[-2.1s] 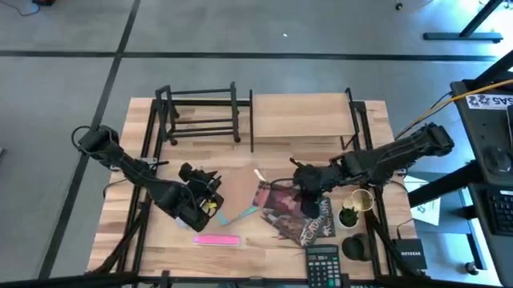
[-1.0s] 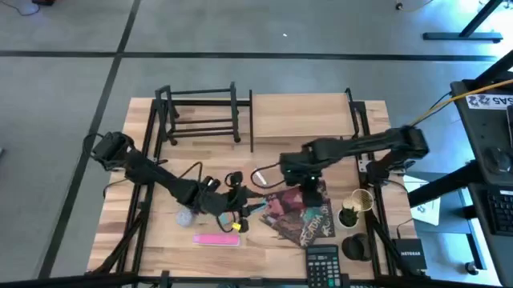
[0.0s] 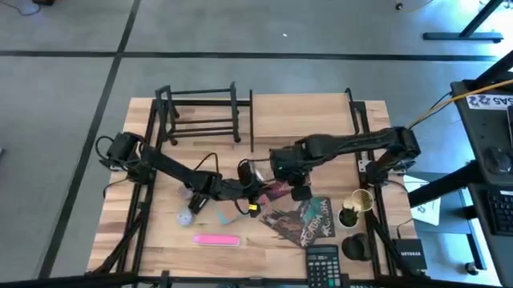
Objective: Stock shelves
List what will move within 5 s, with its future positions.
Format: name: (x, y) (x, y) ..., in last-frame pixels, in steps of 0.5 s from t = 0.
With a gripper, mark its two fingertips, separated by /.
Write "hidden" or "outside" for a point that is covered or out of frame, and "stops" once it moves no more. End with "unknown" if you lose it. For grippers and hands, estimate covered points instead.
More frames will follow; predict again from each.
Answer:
pink illustrated notebook: (281, 187) (273, 182) (274, 192) (277, 192) (276, 194) (283, 197) (291, 203) (299, 209) (303, 211) (304, 213) (305, 215)
left gripper: (269, 185)/(267, 190) (258, 185)/(259, 187) (246, 199)/(247, 202) (250, 197)/(251, 199) (249, 195)/(251, 200) (247, 195)/(250, 203) (246, 193)/(249, 203) (248, 192)/(252, 200) (246, 191)/(249, 200) (235, 187)/(239, 197) (223, 185)/(230, 193)
right gripper: (292, 177)/(295, 179) (308, 168)/(309, 178) (298, 178)/(295, 197) (289, 190)/(284, 203) (290, 186)/(287, 198) (292, 183)/(293, 189) (294, 184)/(297, 186) (296, 189)/(300, 190) (294, 192)/(298, 195) (282, 197)/(288, 203) (265, 202)/(271, 212)

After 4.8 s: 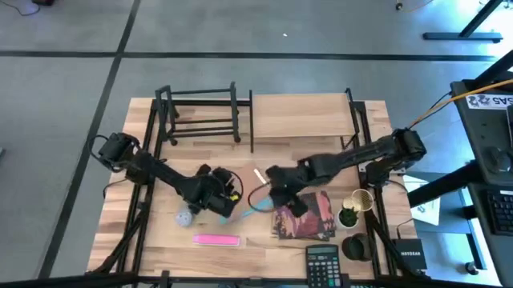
left gripper: (228, 185)/(233, 194) (219, 186)/(227, 194) (217, 189)/(225, 195) (217, 189)/(224, 195) (217, 189)/(224, 196) (217, 189)/(224, 196) (219, 189)/(225, 198) (221, 191)/(226, 199) (224, 192)/(229, 200) (226, 192)/(232, 199) (228, 189)/(233, 197)
right gripper: (276, 201)/(282, 208) (258, 203)/(264, 214) (253, 203)/(259, 214) (251, 203)/(256, 215) (250, 204)/(256, 215) (250, 204)/(256, 215) (251, 205)/(257, 216) (251, 204)/(256, 214) (250, 201)/(255, 210) (253, 200)/(257, 206) (257, 197)/(260, 201)

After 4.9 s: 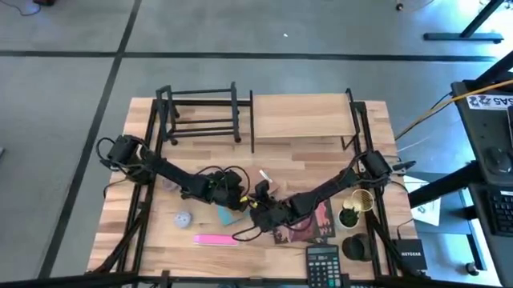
pink notebook with tan back: (248, 191) (252, 184) (256, 184) (258, 183) (258, 181) (251, 182) (241, 179) (236, 180) stops
left gripper: (226, 192)/(232, 199) (235, 179)/(236, 190) (248, 186)/(249, 198) (255, 190)/(255, 202) (254, 188)/(248, 200) (245, 186)/(243, 190) (237, 181)/(236, 185) (237, 184)/(237, 186) stops
right gripper: (256, 198)/(259, 203) (261, 190)/(265, 194) (266, 186)/(269, 189) (269, 182)/(271, 186) (269, 180)/(271, 184) (279, 176)/(280, 188) (282, 182)/(283, 194) (272, 182)/(279, 195) (263, 169)/(262, 184) (253, 163)/(253, 178) (248, 171)/(249, 178)

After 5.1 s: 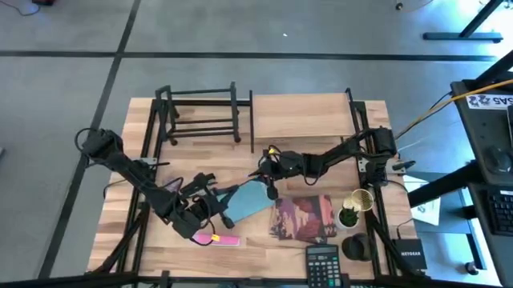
pink notebook with tan back: (238, 183) (240, 174) (239, 173) (239, 172) (240, 173) (243, 175) (244, 177) (247, 181) (250, 179) (255, 182) (261, 190)
left gripper: (239, 185)/(238, 189) (248, 198)/(248, 204) (252, 191)/(255, 205) (253, 183)/(254, 200) (250, 175)/(248, 192) (247, 178)/(245, 187) (245, 179)/(244, 184) (251, 182)/(251, 188) (252, 180)/(252, 184) (247, 185)/(247, 188) (247, 192)/(246, 196)
right gripper: (248, 175)/(250, 178) (264, 168)/(265, 171) (262, 169)/(263, 172) (261, 169)/(262, 173) (261, 170)/(261, 174) (263, 175)/(264, 178) (265, 178)/(265, 181) (263, 181)/(264, 187) (266, 176)/(268, 185) (285, 175)/(285, 187) (281, 183)/(279, 198)

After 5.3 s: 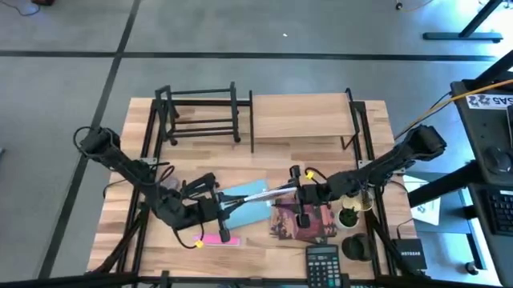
pink notebook with tan back: (265, 194) (263, 197) (277, 176) (296, 195) (308, 211) (305, 210) stops
left gripper: (248, 196)/(246, 200) (247, 195)/(246, 201) (242, 204)/(244, 218) (240, 203)/(243, 218) (241, 198)/(244, 212) (242, 196)/(244, 209) (243, 191)/(246, 204) (239, 186)/(244, 198) (230, 187)/(235, 197) (224, 190)/(230, 199) (223, 193)/(228, 201)
right gripper: (275, 190)/(272, 206) (273, 194)/(273, 198) (289, 175)/(289, 178) (299, 180)/(302, 182) (297, 190)/(300, 192) (293, 188)/(297, 190) (293, 184)/(301, 187) (280, 196)/(284, 206) (261, 210)/(265, 223) (253, 213)/(259, 225) (251, 214)/(256, 226)

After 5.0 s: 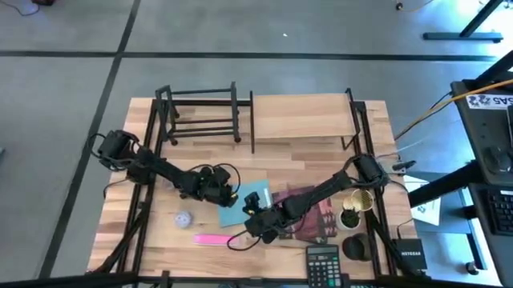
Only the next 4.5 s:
notebook with light blue back: (244, 204) (244, 202) (244, 199) (244, 199) (247, 201) (265, 190) (281, 182) (294, 173) (311, 158) (322, 167)
left gripper: (223, 193)/(228, 201) (222, 194)/(227, 202) (221, 195)/(226, 203) (220, 196)/(225, 204) (224, 199)/(229, 207) (233, 186)/(237, 195) (244, 181)/(246, 190) (254, 198)/(255, 209) (262, 193)/(264, 203) (285, 189)/(284, 200)
right gripper: (251, 214)/(256, 226) (250, 213)/(255, 224) (249, 211)/(254, 222) (249, 210)/(253, 218) (252, 206)/(256, 210) (270, 196)/(273, 199) (286, 187)/(290, 190) (303, 177)/(304, 180) (318, 164)/(316, 167) (323, 173)/(321, 176)

